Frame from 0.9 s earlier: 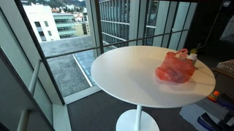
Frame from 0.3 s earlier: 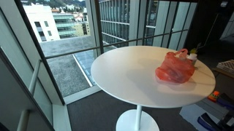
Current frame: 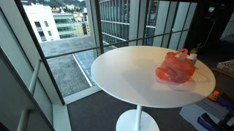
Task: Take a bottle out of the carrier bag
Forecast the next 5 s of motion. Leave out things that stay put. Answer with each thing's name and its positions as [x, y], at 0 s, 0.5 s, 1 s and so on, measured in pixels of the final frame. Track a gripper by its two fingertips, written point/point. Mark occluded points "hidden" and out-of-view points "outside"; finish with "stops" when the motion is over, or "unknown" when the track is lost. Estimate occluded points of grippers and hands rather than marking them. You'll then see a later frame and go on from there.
white bottle with blue label: hidden hidden hidden hidden hidden hidden hidden hidden hidden [181, 51] [184, 39]
black robot gripper: [210, 14]/[201, 10] [198, 30]/[191, 25] [195, 34]/[189, 29] [193, 39]/[188, 34] [189, 49]/[184, 43] [185, 58]/[182, 52] [185, 61]/[181, 55] [183, 60]/[182, 58] [182, 56]/[181, 54] [182, 46]/[183, 44] [184, 34]/[185, 31]

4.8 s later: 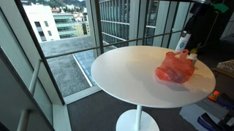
white bottle with blue label: [183, 42] [185, 35] [186, 41] [186, 48] [187, 54] [187, 56] [186, 58] stops
black robot gripper: [184, 37]/[185, 34] [185, 29]/[187, 27] [186, 35]/[188, 33] [186, 42]/[189, 40] [186, 48]/[190, 47] [186, 50]/[190, 50] [185, 51]/[190, 51] [186, 49]/[191, 49] [186, 46]/[192, 47] [192, 38]/[199, 39] [200, 33]/[207, 34]

